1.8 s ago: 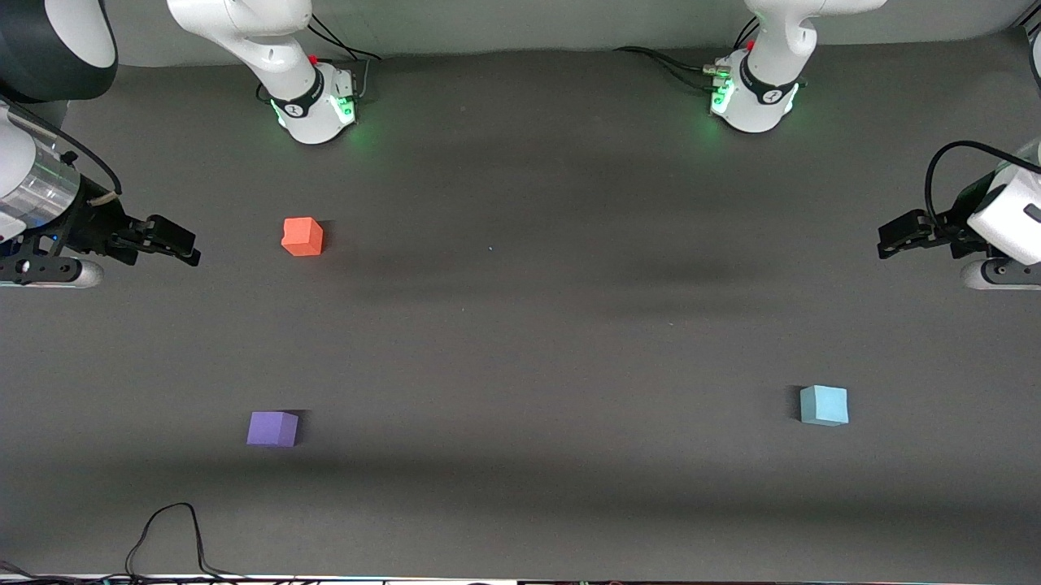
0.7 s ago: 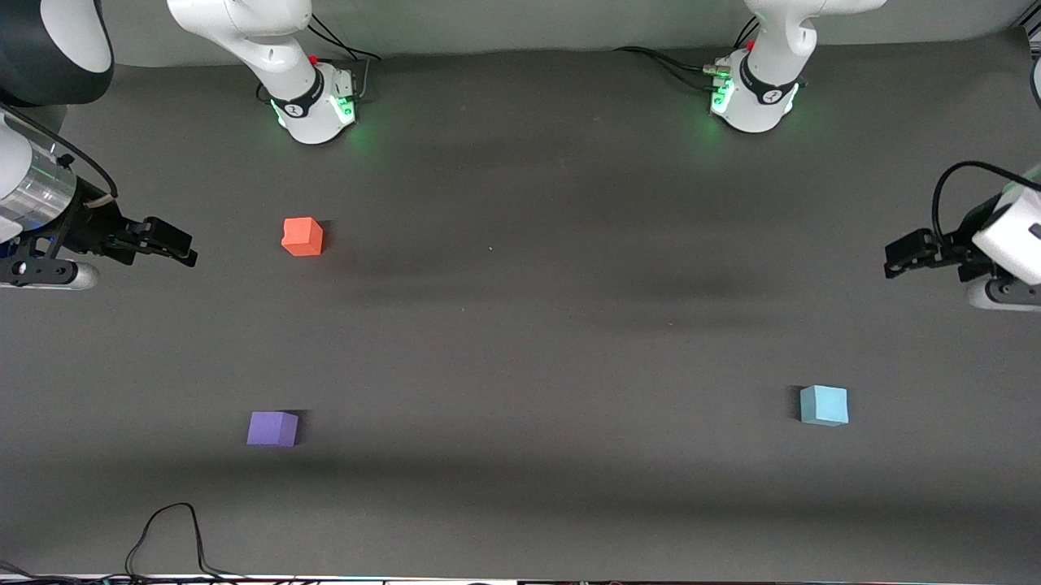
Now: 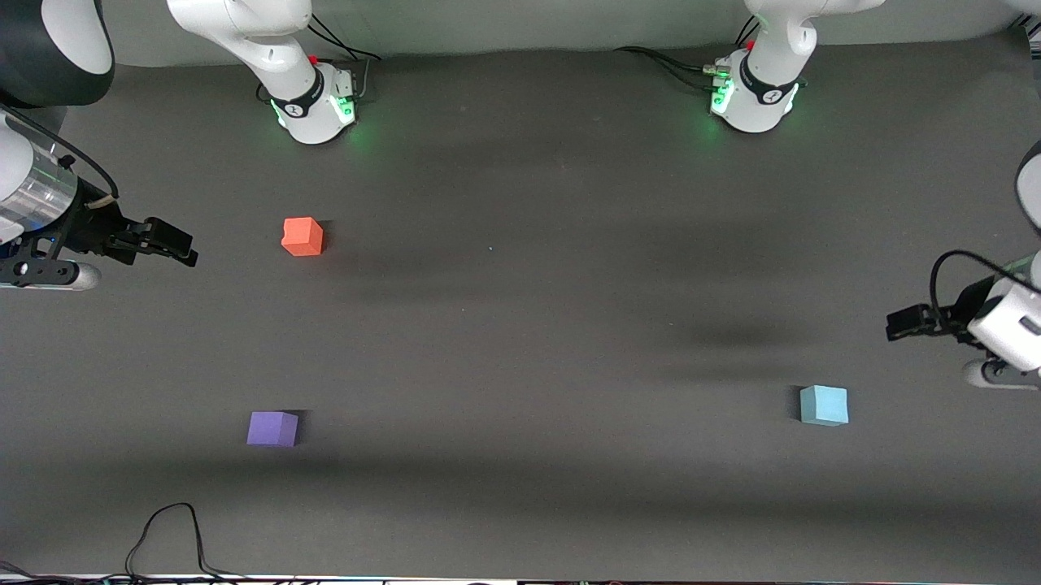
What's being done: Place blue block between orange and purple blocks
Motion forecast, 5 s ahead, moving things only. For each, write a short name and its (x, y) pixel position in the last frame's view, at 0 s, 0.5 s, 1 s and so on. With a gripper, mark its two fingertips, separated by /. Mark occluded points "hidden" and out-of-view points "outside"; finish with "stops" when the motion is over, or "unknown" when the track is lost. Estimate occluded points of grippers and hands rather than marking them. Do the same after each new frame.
light blue block: (825, 405) (825, 405) (825, 405) (825, 405) (825, 405) (826, 406) (845, 401) (891, 362) (793, 336) hidden hidden
robot's left gripper: (891, 336)/(955, 338) (846, 378)/(900, 380) (823, 400)/(873, 404) (807, 409)/(854, 413) (807, 409)/(851, 413) (814, 412)/(841, 414) (833, 409)/(861, 411) (878, 368)/(910, 370) (797, 346)/(830, 346) (611, 305)/(642, 302) (504, 279)/(530, 277)

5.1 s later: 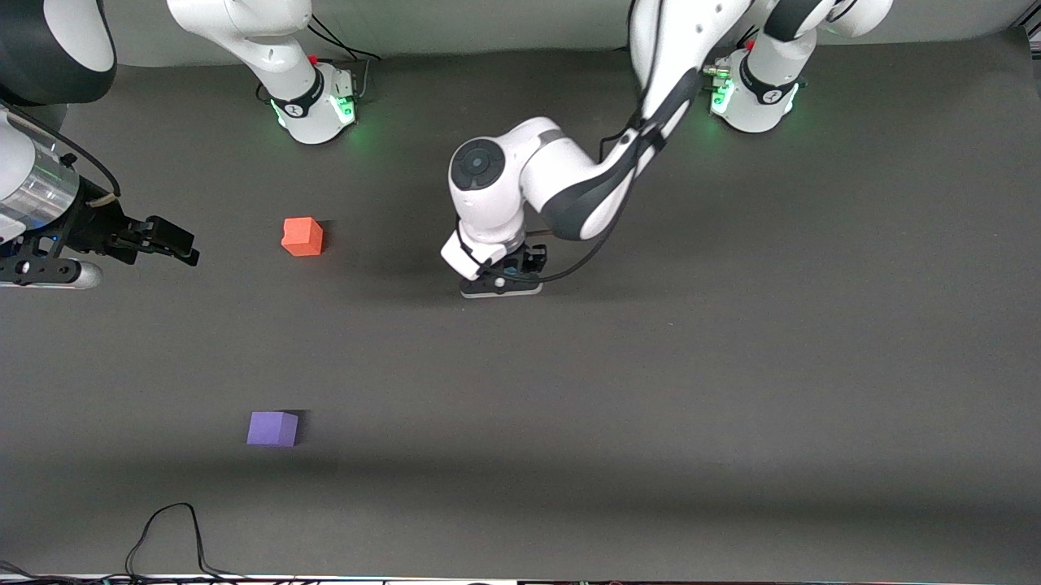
robot's left gripper: (498, 279)/(523, 277) (486, 287)/(510, 286) (487, 293)/(511, 291) (478, 299)/(521, 295) (564, 321)/(618, 314) (805, 343)/(864, 336) (901, 297)/(969, 291) (910, 281)/(979, 277) (913, 277)/(983, 274) (898, 273)/(970, 272) (900, 271)/(973, 272)
robot's right gripper: (138, 258)/(195, 260) (138, 258)/(195, 260) (135, 259)/(191, 260) (134, 258)/(191, 260) (129, 255)/(188, 256) (185, 258)/(243, 249) (329, 252)/(384, 240) (440, 259)/(491, 251) (472, 277)/(515, 272) (478, 285)/(517, 282) (485, 291)/(509, 290)

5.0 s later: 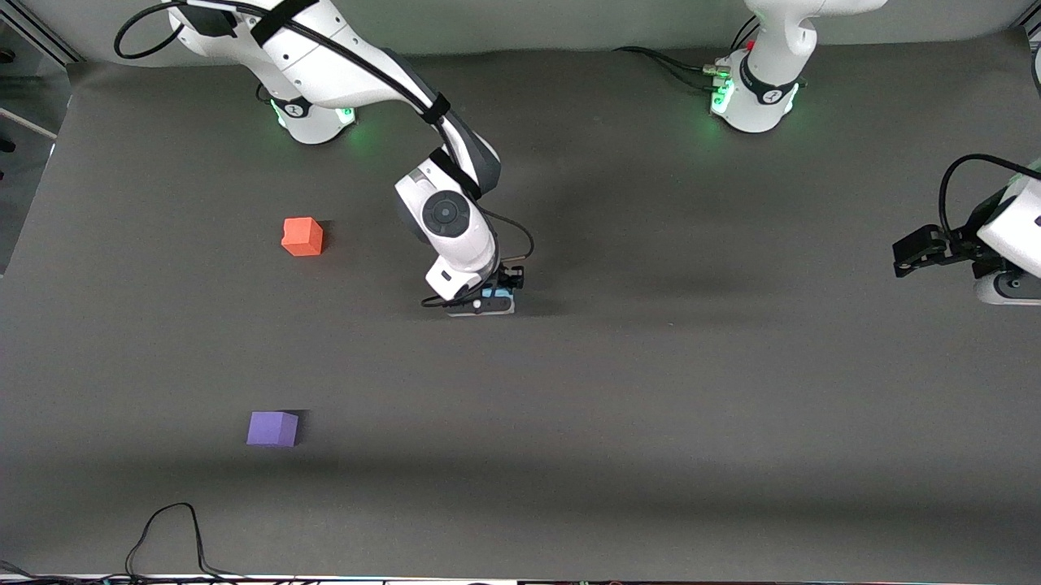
light blue block: (498, 294) (423, 303) (304, 296) (281, 312) (279, 325) (290, 330) stops
robot's right gripper: (485, 291)/(509, 290) (409, 297)/(437, 297) (282, 288)/(312, 286) (236, 302)/(263, 300) (272, 320)/(296, 317) (276, 326)/(299, 324) (277, 326)/(300, 324) (269, 324)/(308, 323) (270, 326)/(311, 321) (214, 290)/(261, 278) (143, 234)/(201, 220)

